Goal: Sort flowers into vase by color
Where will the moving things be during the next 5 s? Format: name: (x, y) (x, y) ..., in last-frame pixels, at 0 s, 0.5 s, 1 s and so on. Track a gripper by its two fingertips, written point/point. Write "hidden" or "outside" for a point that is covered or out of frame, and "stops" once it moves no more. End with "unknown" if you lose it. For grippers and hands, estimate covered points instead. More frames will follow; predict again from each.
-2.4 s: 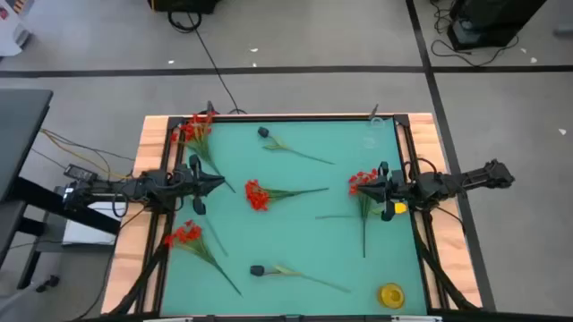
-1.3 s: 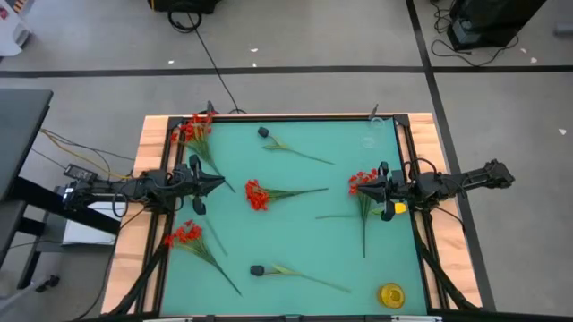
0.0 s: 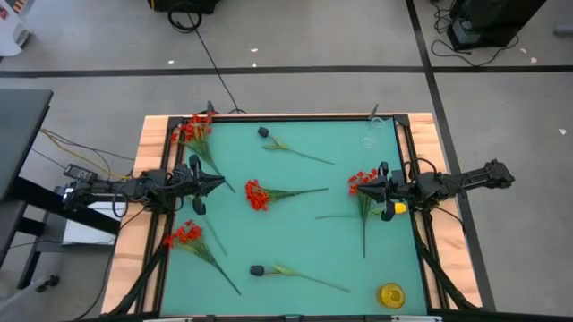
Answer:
red flower bunch: (365, 199) (365, 199) (365, 199) (365, 199) (365, 199) (365, 199) (365, 199) (365, 199) (364, 199) (355, 146) (368, 99)
robot's left gripper: (225, 180)/(225, 182) (220, 173)/(220, 175) (213, 161)/(213, 162) (222, 161)/(222, 162) (234, 168)/(236, 171) (233, 162)/(236, 166) (239, 159)/(242, 161) (240, 150)/(243, 153) (241, 147)/(244, 150) (244, 145)/(247, 148) (245, 143)/(247, 146)
robot's right gripper: (357, 188)/(357, 186) (358, 186)/(358, 184) (369, 155)/(369, 154) (366, 142)/(366, 142) (329, 150)/(332, 147) (353, 184)/(358, 183) (368, 197)/(374, 194) (361, 202)/(377, 198) (359, 200)/(364, 199) (342, 154)/(343, 154) (361, 91)/(361, 91)

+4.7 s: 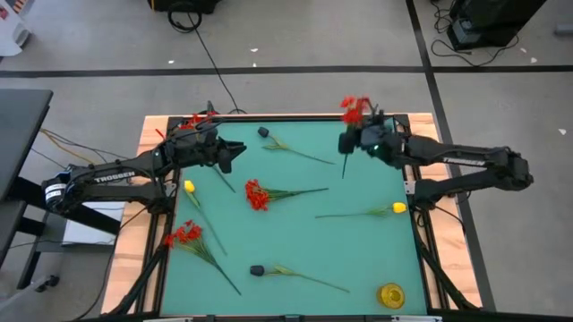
red flower bunch: (352, 125) (379, 82) (392, 83) (389, 95) (385, 98) (381, 100) stops
robot's left gripper: (244, 144)/(247, 147) (245, 142)/(247, 145) (245, 143)/(248, 146) (244, 142)/(247, 145) (244, 148)/(247, 151) (243, 150)/(246, 153) (240, 156)/(243, 160) (238, 162)/(241, 167) stops
robot's right gripper: (350, 126)/(350, 126) (373, 80)/(374, 80) (387, 84)/(387, 84) (378, 98)/(384, 98) (374, 121)/(387, 123) (371, 150)/(383, 152) (341, 160)/(351, 166) (309, 202)/(318, 211) (338, 220)/(351, 225) (356, 213)/(359, 201) (361, 215)/(360, 203)

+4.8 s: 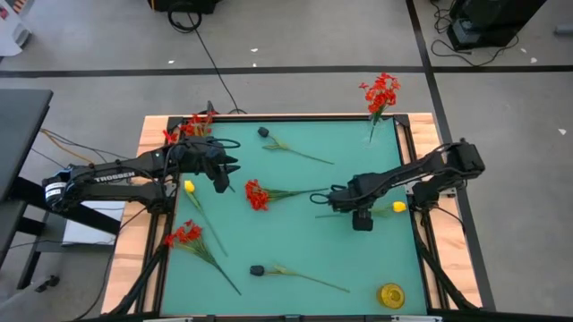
yellow tulip: (372, 212) (372, 211) (372, 212) (372, 213) (357, 209) (332, 204) (307, 198) (300, 198) (298, 196) (297, 180) (295, 156)
robot's left gripper: (238, 162)/(240, 168) (238, 162)/(240, 167) (238, 162)/(240, 167) (238, 160)/(240, 166) (242, 153)/(244, 159) (251, 155)/(252, 163) (277, 166)/(275, 181) (295, 174)/(293, 186) (294, 181)/(294, 184) (284, 186)/(284, 186) (280, 156)/(280, 156)
robot's right gripper: (360, 214)/(360, 201) (361, 214)/(361, 203) (369, 219)/(368, 208) (370, 219)/(369, 208) (362, 222)/(363, 221) (314, 203)/(315, 203) (299, 194)/(300, 195) (294, 191)/(295, 193) (293, 190)/(294, 192) (288, 169)/(289, 177) (292, 150)/(288, 145)

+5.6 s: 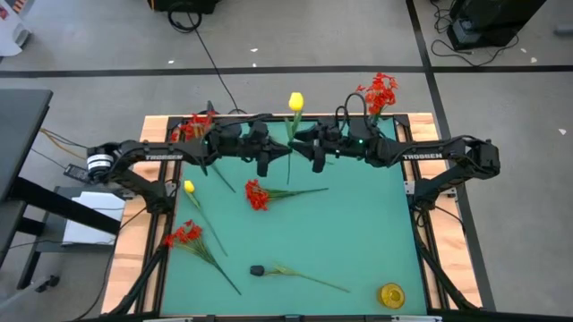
yellow tulip: (293, 128) (306, 123) (367, 98) (399, 87) (393, 89) (384, 107) (380, 124) stops
yellow tulip: (202, 211) (202, 211) (202, 211) (202, 211) (202, 211) (202, 211) (202, 211) (202, 211) (202, 211) (202, 212) (218, 204)
robot's left gripper: (292, 151)/(292, 151) (290, 149)/(291, 152) (287, 145)/(290, 151) (286, 144)/(289, 151) (286, 144)/(289, 151) (277, 155)/(281, 161) (270, 162)/(275, 168) (228, 189)/(236, 193) (204, 205)/(215, 206) (200, 216)/(210, 214) (203, 216)/(205, 215)
robot's right gripper: (289, 142)/(290, 134) (293, 134)/(293, 134) (362, 97)/(362, 97) (399, 95)/(399, 95) (389, 92)/(391, 92) (381, 109)/(389, 109) (380, 138)/(389, 138) (374, 167)/(381, 166) (371, 178)/(378, 176) (355, 171)/(361, 169) (351, 167)/(355, 165)

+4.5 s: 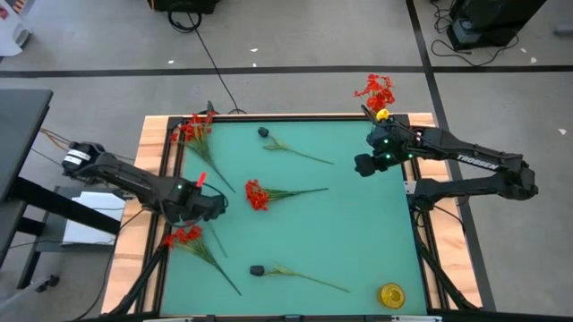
yellow tulip: (202, 212) (218, 204) (234, 196) (259, 167) (282, 151) (297, 154) (341, 135) (385, 117) (414, 103) (414, 94) (400, 92)
robot's left gripper: (200, 216)/(210, 214) (203, 216)/(205, 215) (226, 209)/(226, 209) (268, 174)/(268, 174) (290, 170)/(290, 170) (298, 163)/(298, 164) (292, 148)/(295, 157) (291, 145)/(294, 155) (289, 141)/(293, 150) (286, 132)/(290, 141) (285, 133)/(289, 142)
robot's right gripper: (355, 171)/(361, 169) (351, 167)/(355, 165) (332, 170)/(335, 169) (308, 168)/(312, 162) (290, 164)/(293, 153) (295, 154)/(295, 153) (322, 142)/(323, 142) (380, 114)/(380, 114) (416, 97)/(417, 97) (407, 89)/(407, 89) (396, 87)/(399, 87)

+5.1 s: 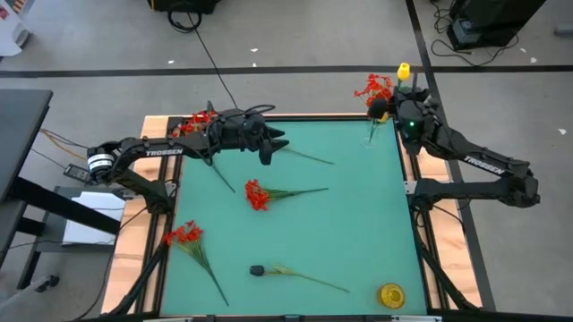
yellow tulip: (398, 91) (385, 109) (385, 118) stops
red flower bunch: (201, 144) (201, 144) (201, 144) (201, 144) (201, 144) (201, 144) (201, 144) (201, 144) (201, 144) (199, 146) (211, 136)
robot's left gripper: (285, 134)/(289, 142) (279, 141)/(283, 150) (263, 138)/(269, 145) (241, 166)/(248, 172) (235, 184)/(242, 192) (237, 186)/(244, 190) (226, 166)/(238, 166) (207, 156)/(224, 153) (201, 155)/(218, 152) (201, 167)/(216, 161) (215, 158)/(217, 158)
robot's right gripper: (394, 88)/(398, 87) (383, 103)/(393, 103) (401, 116)/(412, 118) (398, 143)/(407, 144) (383, 165)/(391, 165) (357, 188)/(363, 186) (346, 197)/(352, 195) (347, 201)/(353, 198) (357, 213)/(364, 210) (354, 210)/(361, 207) (352, 206)/(359, 204)

